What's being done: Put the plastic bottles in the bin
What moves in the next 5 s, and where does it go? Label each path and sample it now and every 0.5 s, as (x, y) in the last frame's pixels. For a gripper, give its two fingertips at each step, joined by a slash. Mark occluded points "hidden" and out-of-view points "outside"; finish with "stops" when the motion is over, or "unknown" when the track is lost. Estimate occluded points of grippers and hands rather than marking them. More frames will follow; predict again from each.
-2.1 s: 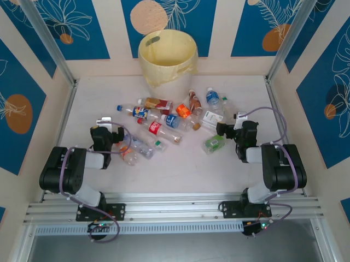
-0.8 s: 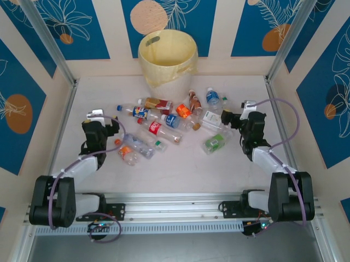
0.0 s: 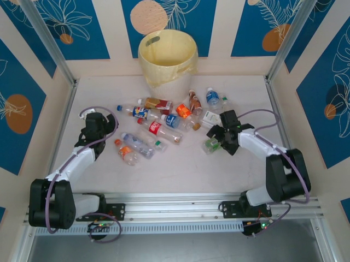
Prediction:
green-label plastic bottle: (218, 142) (218, 143) (221, 134) (209, 98) (186, 54) (173, 38) (174, 49) (175, 56) (174, 58) hidden hidden
white bin with yellow liner: (168, 65) (168, 65) (168, 65) (168, 65) (168, 65) (169, 65) (170, 66) (173, 67) (178, 69) (182, 71) (182, 71)
brown coffee bottle: (195, 103) (195, 103) (195, 103) (195, 103) (195, 103) (195, 103) (195, 103) (196, 103) (198, 104) (201, 106) (201, 106)
robot's left gripper: (93, 127)/(110, 118) (93, 130)/(110, 120) (96, 129)/(112, 118) (103, 128)/(117, 116) (110, 138)/(123, 125) (113, 139)/(126, 126) (114, 140)/(127, 127) (114, 142)/(127, 129) (114, 141)/(127, 128) (111, 145)/(125, 132) (111, 151)/(128, 140)
robot's right gripper: (212, 136)/(227, 147) (210, 140)/(224, 150) (219, 143)/(226, 148) (201, 104)/(208, 106) (178, 58)/(185, 55) (166, 42)/(174, 40) (169, 55)/(177, 53) (171, 66)/(179, 63) (170, 67)/(182, 64) (169, 63)/(182, 59) (175, 74)/(194, 68)

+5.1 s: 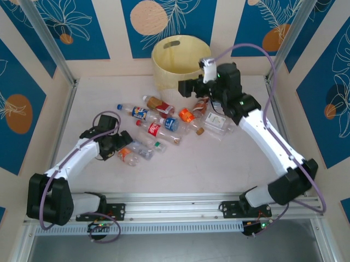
orange-capped soda bottle: (126, 154) (126, 155) (123, 153) (116, 137) (128, 99) (148, 75) (166, 63) (183, 52) (191, 51) hidden hidden
robot's left gripper: (112, 153)/(128, 141) (119, 162)/(131, 151) (123, 159)/(131, 152) (114, 143)/(121, 137) (130, 107)/(136, 103) (166, 56)/(173, 54) (189, 37)/(197, 36) (191, 42)/(199, 40) (186, 51)/(197, 46) (180, 51)/(192, 43) (173, 42)/(184, 33)
robot's right gripper: (180, 81)/(199, 76) (199, 93)/(219, 90) (201, 92)/(221, 90) (205, 92)/(225, 92) (216, 91)/(235, 95) (221, 92)/(239, 98) (220, 94)/(238, 101) (222, 94)/(239, 101) (220, 95)/(237, 104) (220, 98)/(238, 106) (212, 112)/(231, 111)

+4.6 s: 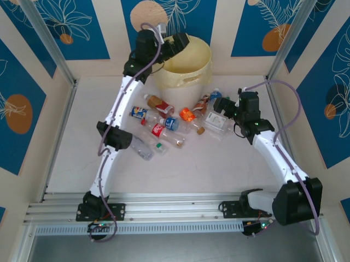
large square clear bottle with white label: (215, 123) (215, 124) (216, 124) (217, 122) (217, 124) (216, 128) (216, 128) (217, 128) (217, 127) (216, 120) (212, 104)
robot's left gripper: (177, 47)/(189, 39) (174, 47)/(185, 38) (169, 60)/(182, 55) (158, 82)/(172, 79) (138, 93)/(152, 87) (133, 94)/(148, 87) (131, 97)/(145, 89) (127, 100)/(141, 91) (124, 101)/(137, 92) (121, 105)/(134, 94) (119, 106)/(130, 95)
robot's right gripper: (219, 102)/(237, 108) (211, 115)/(229, 111) (209, 124)/(223, 115) (210, 122)/(221, 111) (211, 123)/(220, 111) (209, 132)/(219, 120) (208, 130)/(217, 116) (210, 132)/(217, 117) (210, 134)/(216, 120) (210, 131)/(217, 119) (205, 109)/(216, 97)

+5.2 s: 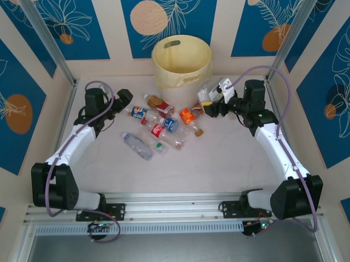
large square clear bottle with white label: (211, 98) (200, 67) (195, 37) (195, 37) (191, 49) (192, 53) (191, 58) (190, 63) (188, 68) (185, 71) (183, 73)
robot's left gripper: (118, 107)/(130, 95) (117, 113)/(127, 101) (115, 113)/(126, 102) (113, 116)/(124, 104) (111, 116)/(123, 105) (110, 117)/(122, 106) (110, 118)/(122, 106) (110, 118)/(122, 107) (110, 120)/(122, 108) (110, 124)/(122, 111) (117, 140)/(130, 126)
robot's right gripper: (203, 103)/(214, 91) (191, 74)/(202, 63) (186, 36)/(200, 32) (185, 36)/(200, 33) (183, 47)/(199, 44) (185, 50)/(200, 46) (181, 49)/(200, 45) (181, 48)/(202, 44) (182, 50)/(202, 46) (183, 50)/(203, 46) (193, 70)/(214, 65)

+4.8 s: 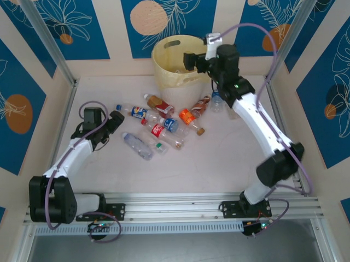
bluish clear bottle with white cap: (138, 146) (138, 146) (136, 145) (134, 144) (132, 144) (129, 117) (136, 78) (152, 55) (167, 38) (175, 53) (179, 69)
robot's left gripper: (109, 132)/(121, 118) (126, 147)/(139, 135) (129, 152)/(139, 142) (131, 150)/(138, 144) (128, 143)/(135, 139) (126, 116)/(132, 113) (134, 76)/(140, 74) (157, 42)/(164, 42) (168, 31)/(176, 35) (175, 39)/(182, 43) (171, 42)/(189, 51)
robot's right gripper: (188, 53)/(210, 49) (195, 89)/(215, 85) (204, 89)/(225, 86) (205, 90)/(226, 88) (209, 92)/(230, 92) (215, 92)/(236, 93) (216, 91)/(236, 93) (217, 91)/(237, 93) (218, 91)/(238, 93) (218, 93)/(237, 96) (216, 93)/(235, 96)

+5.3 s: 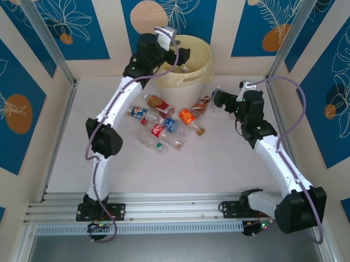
clear bottle with green neck band: (233, 106) (233, 106) (233, 106) (233, 106) (234, 106) (235, 106) (237, 106) (238, 97) (239, 81) (224, 51) (205, 38)
robot's left gripper: (172, 41)/(189, 49) (166, 57)/(183, 64) (144, 77)/(162, 79) (134, 102)/(152, 99) (129, 105)/(146, 100) (127, 105)/(145, 100) (126, 105)/(143, 99) (124, 110)/(141, 103) (124, 111)/(140, 104) (124, 111)/(139, 104) (120, 113)/(136, 106)
robot's right gripper: (220, 92)/(239, 96) (226, 100)/(244, 106) (225, 103)/(244, 107) (226, 101)/(244, 102) (227, 108)/(242, 106) (227, 109)/(238, 107) (231, 109)/(240, 109) (233, 104)/(242, 105) (232, 88)/(241, 89) (216, 47)/(225, 46) (191, 50)/(200, 48)

